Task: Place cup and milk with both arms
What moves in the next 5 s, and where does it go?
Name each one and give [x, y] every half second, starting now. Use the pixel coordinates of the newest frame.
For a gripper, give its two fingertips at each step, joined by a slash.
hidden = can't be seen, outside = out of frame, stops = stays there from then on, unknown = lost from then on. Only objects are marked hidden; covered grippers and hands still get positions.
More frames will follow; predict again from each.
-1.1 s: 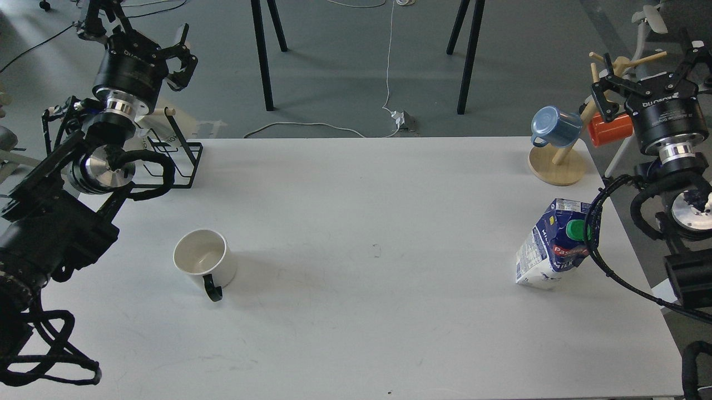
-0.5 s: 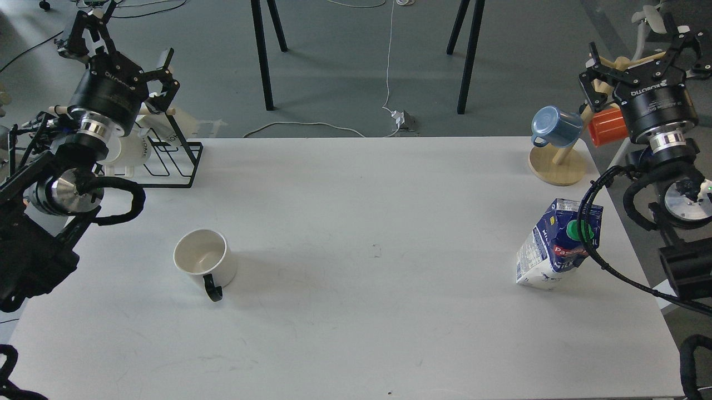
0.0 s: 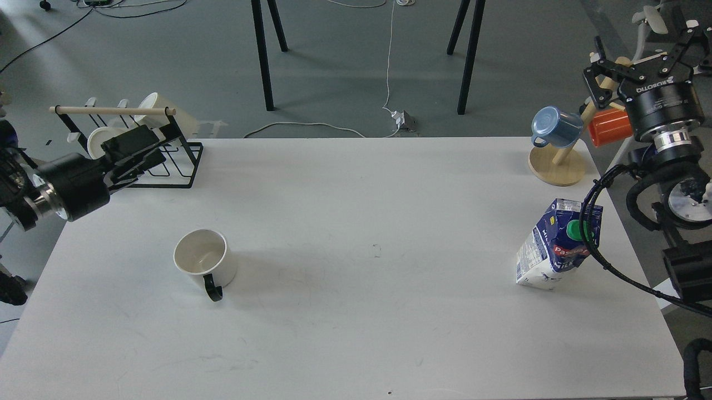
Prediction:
white mug with black handle: [206, 261] [206, 261] [206, 261] [225, 262] [326, 235] [396, 272] [400, 277] stops
robot's left gripper: [170, 129]/[156, 153] [183, 224]/[155, 207] [195, 238]/[181, 230] [198, 241]/[196, 239] [306, 201]/[304, 200] [387, 247]/[384, 243] [401, 249]/[376, 222] [333, 56]/[319, 83] [96, 8]/[156, 43] [87, 34]/[146, 65] [84, 33]/[143, 64]
robot's right gripper: [668, 11]/[597, 37] [676, 2]/[603, 30] [676, 2]/[603, 31] [674, 3]/[602, 32] [686, 1]/[611, 29] outside/[624, 19] outside/[632, 21] outside/[664, 114] [674, 249]/[610, 256] [583, 271]/[529, 278] [588, 259]/[534, 266]

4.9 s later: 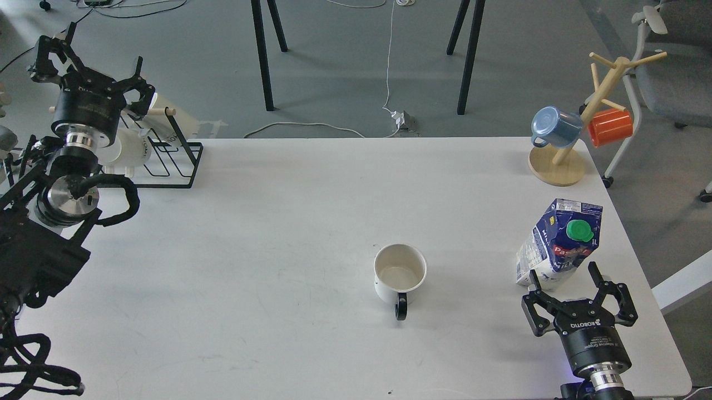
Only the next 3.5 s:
blue and white milk carton with green cap: [557, 243] [544, 242] [530, 240] [483, 253] [462, 265] [451, 268] stops
robot's left gripper: [85, 34]/[143, 64] [76, 33]/[136, 64] [76, 37]/[134, 68] [71, 39]/[130, 70] [72, 40]/[130, 71] [71, 40]/[130, 71] [77, 45]/[134, 76] [85, 47]/[141, 78]
robot's right gripper: [586, 263]/[532, 270] [578, 243]/[538, 248] [554, 235]/[529, 240] [475, 249]/[451, 259] [480, 254]/[435, 273] [502, 292]/[455, 313] [629, 216]/[570, 238] [695, 25]/[623, 54]

